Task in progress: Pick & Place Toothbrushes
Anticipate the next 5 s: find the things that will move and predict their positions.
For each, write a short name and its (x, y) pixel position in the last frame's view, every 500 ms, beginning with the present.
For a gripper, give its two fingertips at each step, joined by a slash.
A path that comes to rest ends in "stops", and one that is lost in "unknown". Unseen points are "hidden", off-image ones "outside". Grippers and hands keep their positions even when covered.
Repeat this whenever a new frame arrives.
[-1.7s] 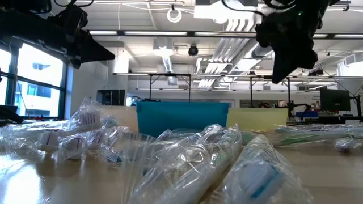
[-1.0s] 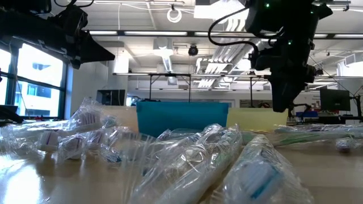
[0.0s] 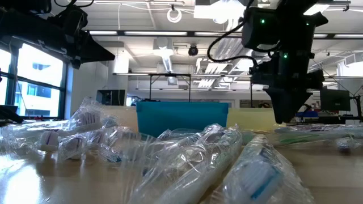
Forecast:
wrapped purple toothbrush: (313, 129) (313, 130) (310, 126) (293, 106) (277, 86) (253, 72) (242, 70) (242, 82) (239, 102) hidden hidden
robot's right gripper: (280, 124)/(287, 123) (281, 135)/(287, 133) (284, 133)/(285, 133) (273, 109)/(274, 109) (245, 74)/(245, 74) (224, 49)/(224, 50) (224, 48)/(224, 49) (226, 66)/(226, 66) (227, 92)/(227, 92) (230, 106)/(231, 106) (230, 107)/(232, 107)

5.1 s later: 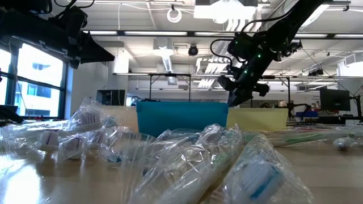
robot's right gripper: (229, 107)/(232, 107) (229, 106)/(233, 107) (228, 106)/(233, 107) (222, 91)/(223, 92) (221, 89)/(222, 89) (220, 88)/(221, 89) (216, 85)/(216, 85) (205, 65)/(205, 65) (232, 36)/(232, 36) (258, 50)/(258, 50) (279, 65)/(279, 66)

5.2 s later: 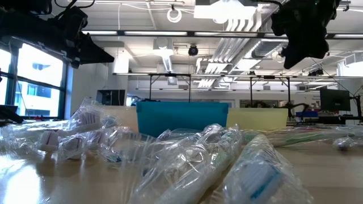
robot's right gripper: (287, 69)/(287, 69) (288, 76)/(288, 76) (282, 84)/(283, 85) (286, 97)/(291, 99) (291, 107)/(295, 108) (298, 119)/(301, 118) (297, 123)/(300, 121) (294, 128)/(300, 126) (301, 132)/(306, 130) (305, 138)/(308, 136) (306, 137)/(307, 137)

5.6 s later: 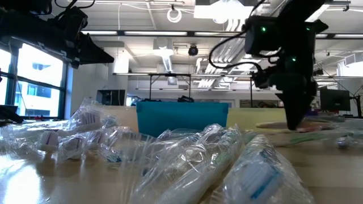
wrapped orange toothbrush: (297, 126) (277, 92) (259, 70) (229, 52) (194, 56) (179, 81) (179, 92) (179, 99) hidden hidden hidden
robot's right gripper: (292, 128)/(292, 128) (259, 95)/(259, 95) (262, 71)/(262, 71) (220, 51)/(220, 52) (184, 50)/(184, 50) (169, 79)/(169, 80) (171, 87)/(172, 88) (173, 99)/(174, 100) (171, 97)/(173, 100) (174, 68)/(175, 73) (187, 62)/(187, 63)

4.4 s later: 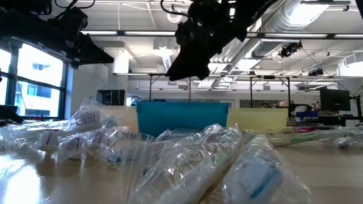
robot's right gripper: (170, 73)/(172, 78) (187, 63)/(188, 66) (197, 52)/(197, 52) (227, 61)/(227, 61) (239, 60)/(239, 60) (239, 60)/(239, 60) (238, 60)/(238, 60) (238, 60)/(238, 60) (246, 63)/(246, 63) (251, 61)/(251, 61) (248, 62)/(248, 63)

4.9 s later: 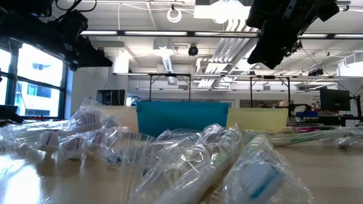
robot's right gripper: (248, 62)/(248, 62) (245, 57)/(245, 57) (255, 47)/(255, 47) (259, 76)/(259, 76) (265, 84)/(264, 86) (291, 99)/(287, 104) (303, 100)/(296, 103) (310, 122)/(302, 123) (326, 150)/(315, 148) (326, 150)/(315, 147) (323, 149)/(313, 147)

